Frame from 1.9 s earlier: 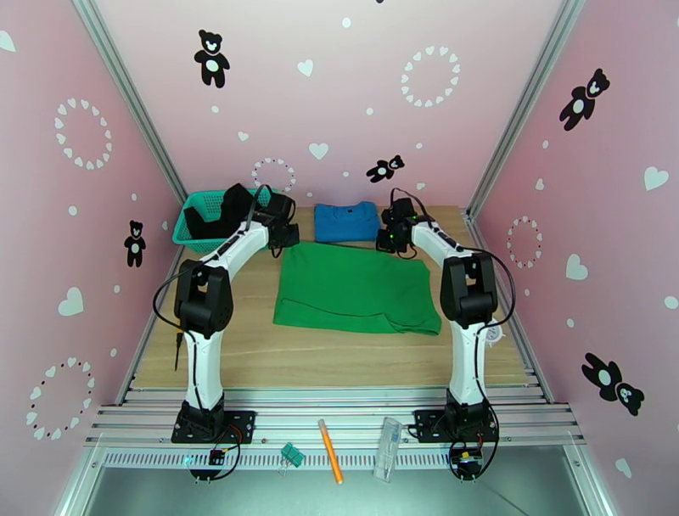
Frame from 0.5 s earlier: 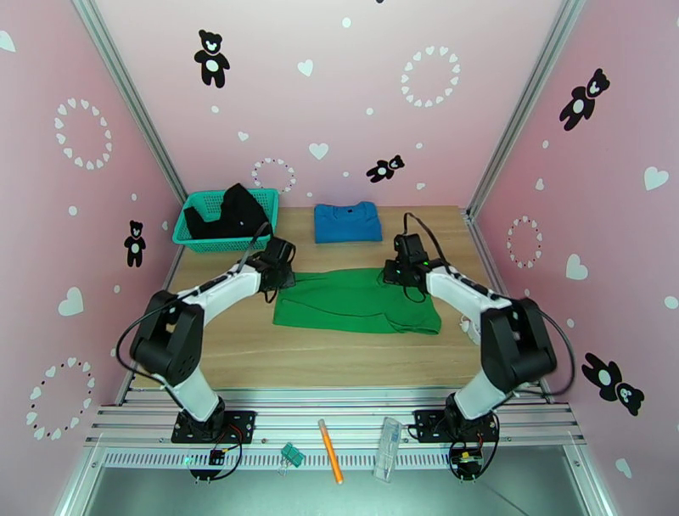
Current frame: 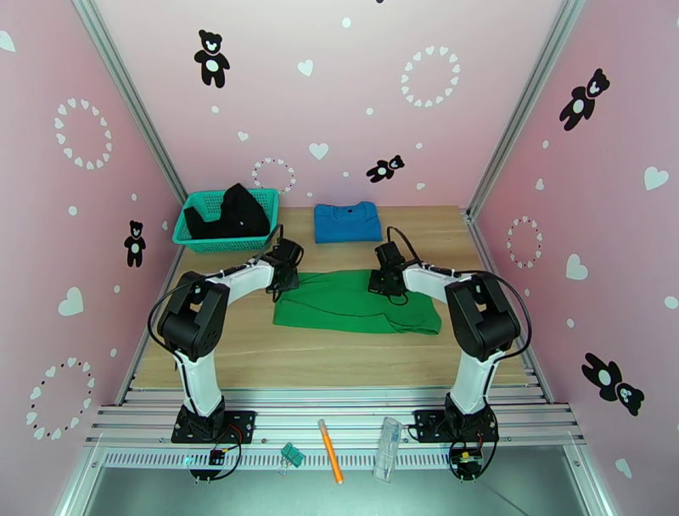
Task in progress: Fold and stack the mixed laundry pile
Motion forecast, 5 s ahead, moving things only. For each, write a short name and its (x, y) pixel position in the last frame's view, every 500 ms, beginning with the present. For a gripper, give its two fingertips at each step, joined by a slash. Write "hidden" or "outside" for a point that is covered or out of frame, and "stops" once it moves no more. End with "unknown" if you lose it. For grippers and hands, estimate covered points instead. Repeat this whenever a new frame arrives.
green shirt: (358, 303) (358, 303) (359, 297) (361, 291) (363, 285) (367, 281) (371, 278) (361, 284) (369, 280) stops
left gripper: (290, 287)/(293, 289) (276, 267)/(287, 270) (280, 273)/(289, 276) (285, 279)/(291, 282) (290, 286)/(293, 288) (291, 287)/(294, 289) (292, 288)/(296, 290) (283, 297)/(286, 299) (303, 277)/(307, 279) (342, 261)/(345, 263) (341, 256)/(347, 257)
right gripper: (376, 289)/(373, 291) (394, 294)/(390, 295) (395, 291)/(390, 293) (396, 288)/(389, 291) (397, 285)/(388, 289) (343, 312)/(337, 315) (292, 338)/(289, 340) (283, 347)/(280, 350) (302, 336)/(299, 338) (352, 312)/(349, 314) (371, 297)/(365, 298)

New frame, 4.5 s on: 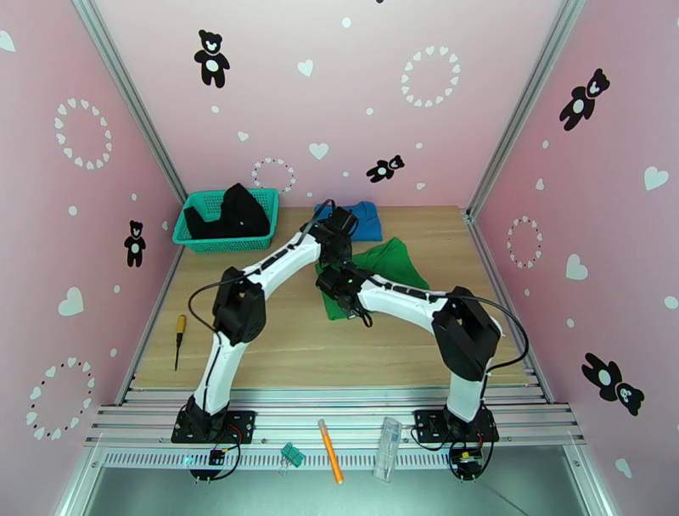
green shirt: (372, 278) (372, 279) (372, 279) (371, 279) (369, 286) (367, 293) (365, 299) (367, 299) (367, 299) (358, 302) (342, 304)
left gripper: (342, 261)/(345, 263) (341, 256)/(347, 257) (339, 251)/(349, 251) (338, 245)/(351, 245) (338, 251)/(347, 252) (337, 257)/(343, 258) (336, 262)/(339, 264) (323, 283)/(327, 285) (319, 289)/(322, 291) (318, 272)/(321, 274) (315, 260)/(321, 261)
right gripper: (352, 312)/(349, 314) (371, 297)/(365, 298) (389, 282)/(381, 282) (407, 268)/(397, 265) (388, 283)/(379, 282) (368, 299)/(361, 298) (348, 314)/(343, 314) (360, 283)/(356, 284) (368, 270)/(365, 271) (372, 278)/(368, 280) (372, 272)/(367, 276)

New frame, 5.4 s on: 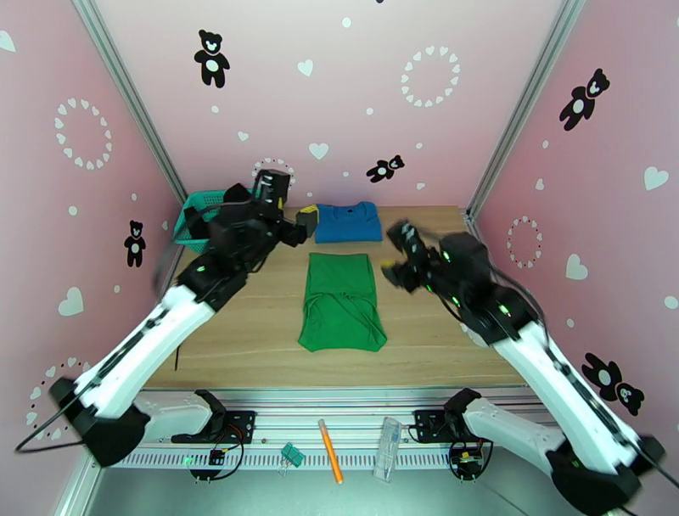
green shirt: (342, 304) (342, 304) (341, 302) (341, 301) (341, 290) (341, 280) (341, 276) stops
left gripper: (284, 204)/(313, 209) (327, 300)/(335, 307) (344, 348)/(343, 354) (344, 355)/(343, 359) (343, 318)/(342, 321) (342, 278)/(342, 281) (343, 261)/(343, 264) (343, 244)/(343, 248) (334, 239)/(336, 244) (317, 238)/(323, 247) (309, 246)/(316, 255)
right gripper: (404, 251)/(384, 265) (363, 323)/(358, 332) (347, 354)/(349, 359) (342, 352)/(343, 355) (340, 309)/(340, 313) (341, 268)/(341, 271) (343, 253)/(343, 256) (345, 238)/(345, 242) (354, 243)/(353, 249) (367, 259)/(366, 268) (374, 271)/(372, 281)

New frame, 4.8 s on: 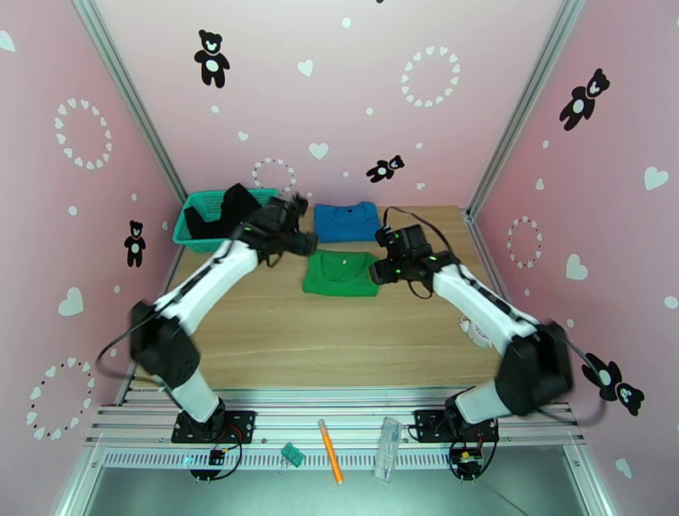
green shirt: (341, 273) (341, 273) (341, 272) (341, 253) (342, 228) stops
left gripper: (307, 238)/(315, 248) (312, 258)/(317, 264) (317, 276)/(319, 278) (317, 253)/(319, 255) (315, 227)/(318, 229) (321, 219)/(323, 224) (323, 200)/(326, 208) (280, 172)/(285, 183) (239, 193)/(251, 199) (234, 217)/(242, 218) (234, 204)/(237, 205)
right gripper: (376, 269)/(373, 280) (372, 276)/(370, 282) (368, 281)/(366, 283) (370, 253)/(368, 255) (371, 228)/(369, 230) (372, 220)/(370, 224) (378, 206)/(377, 214) (390, 227)/(389, 238) (378, 283)/(378, 296) (353, 307)/(354, 320) (348, 307)/(350, 320)

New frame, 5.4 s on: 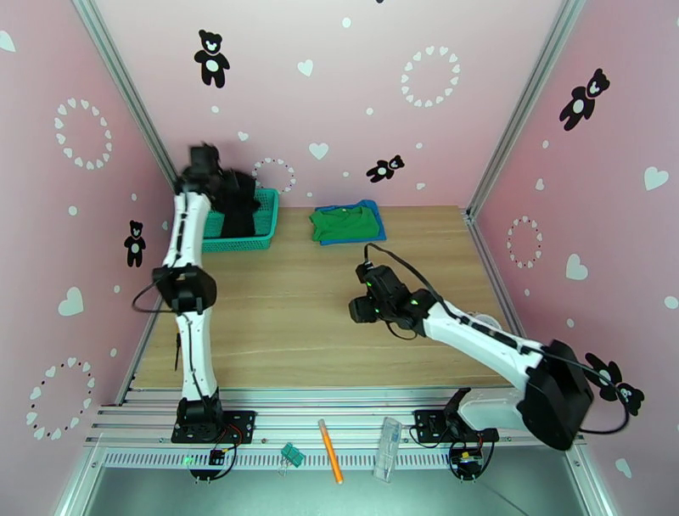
black garment: (236, 202) (236, 211) (259, 240) (288, 276) (311, 304) (311, 304) (311, 304) (311, 304) (312, 304) (322, 261) (288, 254)
left gripper: (230, 180)/(233, 183) (227, 180)/(231, 183) (249, 207)/(254, 213) (279, 240)/(284, 252) (297, 270)/(302, 285) (282, 279)/(285, 292) (300, 268)/(304, 278) (307, 270)/(311, 275) (305, 265)/(308, 267) (280, 209)/(282, 212) (236, 187)/(238, 191)
right gripper: (353, 305)/(355, 319) (375, 307)/(377, 321) (365, 307)/(367, 322) (347, 308)/(351, 322) (327, 309)/(332, 323) (308, 317)/(314, 329) (319, 331)/(325, 338) (326, 338)/(331, 341) (335, 341)/(338, 343) (362, 269)/(362, 272) (331, 260)/(330, 264)

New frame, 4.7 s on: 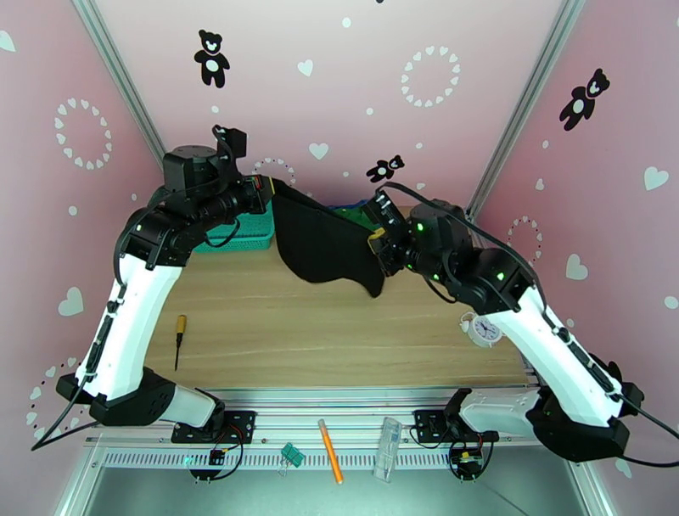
black garment: (327, 242) (262, 263) (253, 293) (281, 330) (316, 333) (346, 329) (344, 326) (341, 323) (341, 323) (347, 312) (348, 306)
left gripper: (269, 186)/(272, 189) (213, 188)/(216, 192) (238, 217)/(241, 220) (316, 263)/(319, 265) (358, 268)/(361, 270) (378, 263)/(381, 265) (360, 260)/(367, 262) (348, 262)/(360, 262) (315, 292)/(321, 293) (323, 280)/(327, 281) (312, 259)/(320, 262)
right gripper: (373, 238)/(372, 241) (303, 275)/(302, 279) (298, 311)/(299, 315) (338, 346)/(341, 349) (378, 346)/(380, 349) (411, 335)/(411, 339) (413, 323)/(413, 327) (413, 325)/(413, 328) (408, 324)/(408, 327) (407, 320)/(407, 324) (403, 318)/(408, 323)

